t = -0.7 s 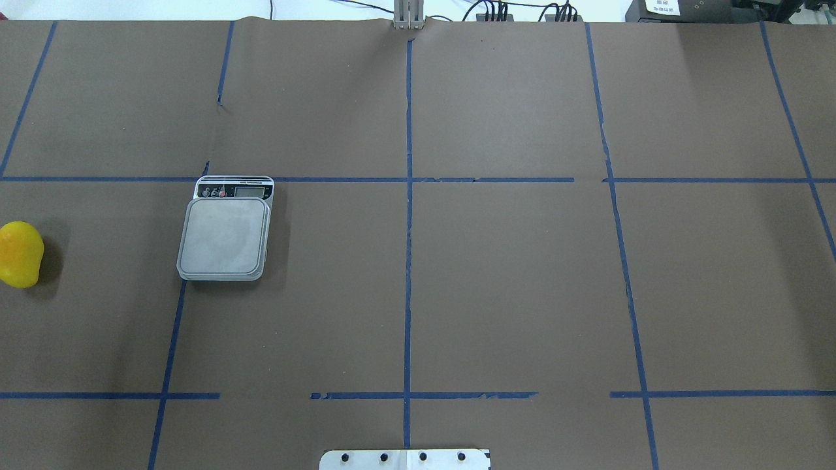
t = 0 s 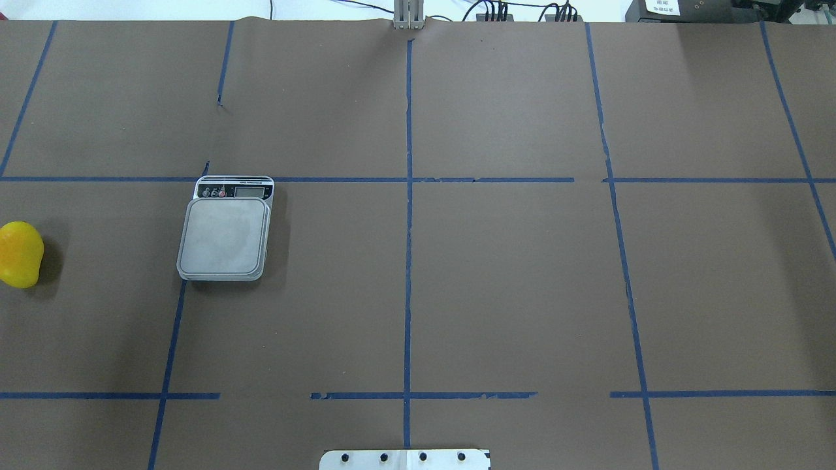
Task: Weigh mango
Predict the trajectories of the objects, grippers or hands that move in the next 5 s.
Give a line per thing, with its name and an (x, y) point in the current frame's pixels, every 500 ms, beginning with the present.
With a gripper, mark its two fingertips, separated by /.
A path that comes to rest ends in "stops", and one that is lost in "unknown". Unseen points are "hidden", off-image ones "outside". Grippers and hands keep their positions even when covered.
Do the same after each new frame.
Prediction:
yellow mango: (20, 255) (20, 255) (20, 255) (20, 255) (20, 255) (30, 246) (63, 215) (136, 190) (197, 211) (219, 226) (220, 226)
robot's left gripper: outside outside outside/(19, 223) outside/(42, 244) (15, 262)/(59, 257) (35, 255)/(64, 253) (54, 231)/(84, 229) (135, 200)/(166, 196) (200, 219)/(231, 215) (216, 237)/(246, 233) (197, 219)/(245, 214)

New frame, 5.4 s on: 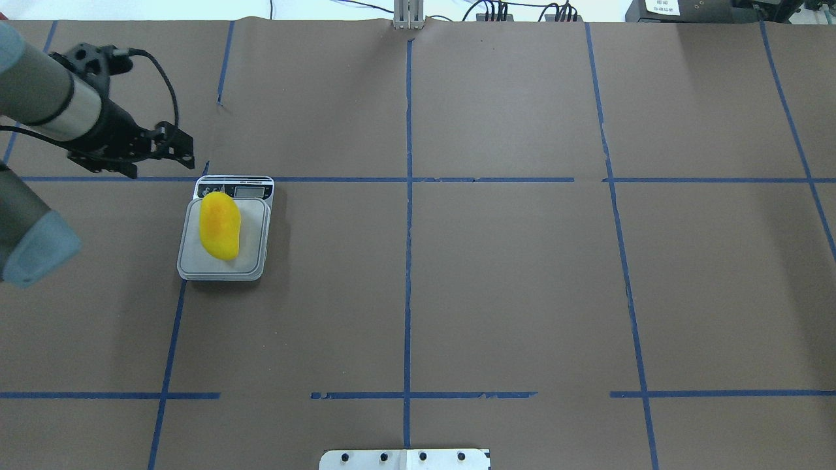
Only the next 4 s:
robot's left gripper: (144, 174)/(194, 165) outside/(54, 147) outside outside outside outside outside stops

